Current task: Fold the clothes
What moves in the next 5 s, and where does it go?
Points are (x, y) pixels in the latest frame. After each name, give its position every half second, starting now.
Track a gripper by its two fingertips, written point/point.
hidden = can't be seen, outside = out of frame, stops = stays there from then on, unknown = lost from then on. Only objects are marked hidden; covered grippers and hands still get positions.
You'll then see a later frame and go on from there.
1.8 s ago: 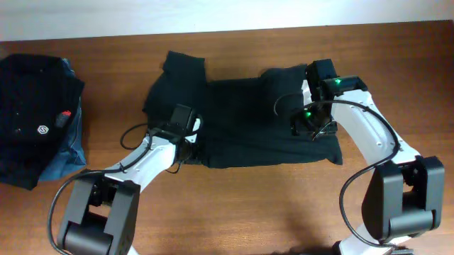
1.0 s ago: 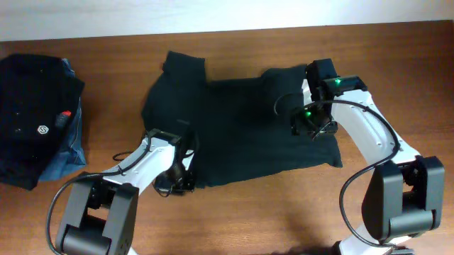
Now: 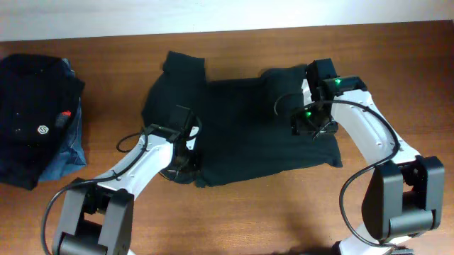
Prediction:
dark green T-shirt: (235, 123) (235, 123) (233, 130) (230, 141) (230, 141) (230, 141) (230, 141) (245, 130) (255, 126) (263, 122) (263, 122)
robot's left gripper: (192, 167)/(192, 167) (191, 175)/(191, 175) (186, 200)/(186, 200) (182, 206)/(182, 206) (181, 162)/(185, 162) (182, 112)/(189, 111) (180, 113)/(187, 112) (180, 116)/(187, 115) (182, 123)/(190, 122) (177, 111)/(185, 110) (183, 116)/(189, 116)
robot's right gripper: (294, 131)/(316, 130) (295, 130)/(317, 129) (295, 130)/(316, 129) (295, 128)/(316, 127) (286, 108)/(311, 106) (281, 82)/(281, 82) (278, 85)/(278, 85) (295, 77)/(296, 77) (296, 77)/(322, 76) (296, 65)/(326, 65) (296, 74)/(326, 75)

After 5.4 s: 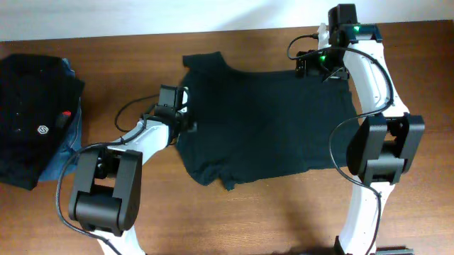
dark green T-shirt: (263, 122) (238, 122) (232, 123) stops
robot's left gripper: (186, 117)/(192, 117) (157, 116)/(165, 114) (142, 105)/(173, 100) (145, 97)/(176, 86) (142, 112)/(172, 98) (118, 113)/(157, 97) (133, 180)/(160, 154) (156, 176)/(177, 150) (160, 177)/(174, 151) (163, 183)/(174, 163) (169, 174)/(170, 172)
robot's right gripper: (296, 74)/(326, 75) (296, 73)/(326, 75) (296, 74)/(326, 76) (305, 86)/(334, 97) (313, 87)/(346, 100) (340, 93)/(378, 110) (336, 125)/(369, 148) (313, 150)/(336, 175) (316, 143)/(333, 172) (316, 150)/(334, 177) (319, 156)/(327, 168)

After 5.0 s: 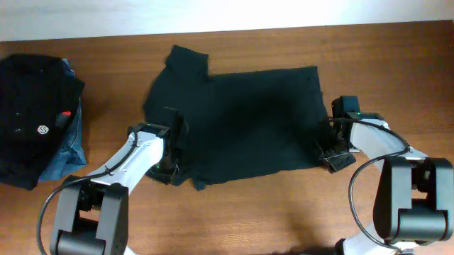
dark green T-shirt: (233, 123) (235, 124) (235, 124) (235, 124) (235, 124) (232, 129) (228, 136) (227, 131) (227, 127) (227, 123) (227, 120)
robot's left gripper: (169, 174)/(170, 172) (170, 174)/(170, 174) (166, 187)/(179, 160) (167, 189)/(174, 170) (164, 175)/(164, 175) (163, 173)/(163, 173) (149, 190)/(149, 190) (145, 166)/(145, 166) (148, 149)/(148, 149) (148, 131)/(148, 131) (143, 124)/(143, 124)
robot's right gripper: (319, 156)/(327, 168) (322, 159)/(323, 159) (317, 150)/(326, 161) (317, 153)/(326, 163) (317, 153)/(326, 163) (323, 158)/(323, 158) (326, 173)/(326, 173) (326, 148)/(327, 148) (322, 138)/(322, 138) (321, 129)/(321, 129) (321, 123)/(322, 123)

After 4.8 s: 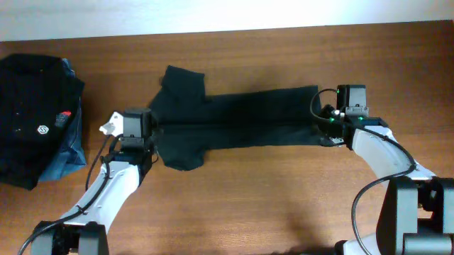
dark green T-shirt: (227, 120) (227, 119) (228, 125) (230, 133) (232, 142) (232, 134) (233, 131) stops
robot's left gripper: (146, 128)/(146, 128) (143, 125)/(143, 125) (144, 143)/(144, 143) (146, 173)/(146, 173) (148, 187)/(148, 187) (144, 157)/(144, 157) (148, 145)/(148, 145) (135, 147)/(148, 129) (131, 139)/(153, 115) (131, 121)/(160, 102) (135, 70)/(171, 62)
robot's right gripper: (321, 124)/(322, 124) (321, 123)/(322, 123) (325, 140)/(325, 141) (329, 167)/(329, 167) (330, 175)/(330, 175) (328, 152)/(328, 152) (327, 149)/(327, 149) (316, 135)/(342, 154) (317, 128)/(345, 146) (317, 103)/(347, 118) (313, 72)/(347, 75)

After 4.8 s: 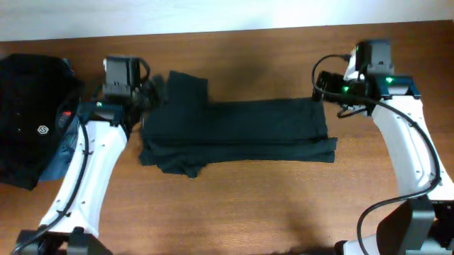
robot's left gripper: (129, 97)/(163, 83) (150, 39)/(185, 45) (164, 50)/(195, 65) (184, 52)/(195, 85) (184, 85)/(190, 116) (186, 105)/(188, 135) (188, 90)/(190, 123) (189, 90)/(191, 123) (190, 79)/(191, 112) (182, 72)/(184, 102) (173, 71)/(175, 96)
robot's right gripper: (315, 87)/(347, 96) (307, 52)/(342, 47) (301, 80)/(332, 73) (302, 78)/(331, 61) (299, 83)/(327, 65) (298, 87)/(324, 67) (299, 113)/(312, 84) (292, 149)/(291, 119) (284, 126)/(289, 96) (291, 107)/(299, 77) (290, 114)/(297, 85)

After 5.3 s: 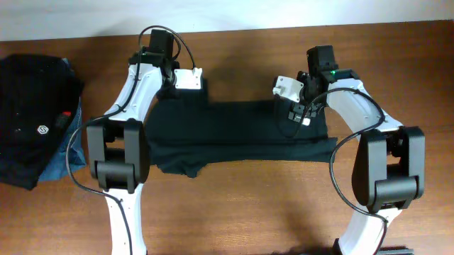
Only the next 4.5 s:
robot's left gripper: (175, 75)/(176, 95) (178, 90)/(178, 97) (178, 101)/(178, 101) (178, 104)/(178, 104) (178, 106)/(178, 106) (178, 107)/(178, 107) (178, 108)/(178, 108) (181, 112)/(181, 112) (181, 110)/(181, 110) (181, 116)/(181, 116)
robot's right gripper: (290, 117)/(298, 88) (291, 119)/(298, 90) (290, 120)/(297, 94) (297, 106)/(306, 77) (313, 110)/(323, 85) (311, 105)/(319, 83) (312, 98)/(312, 98) (313, 99)/(313, 98) (310, 103)/(310, 103) (305, 116)/(305, 116)

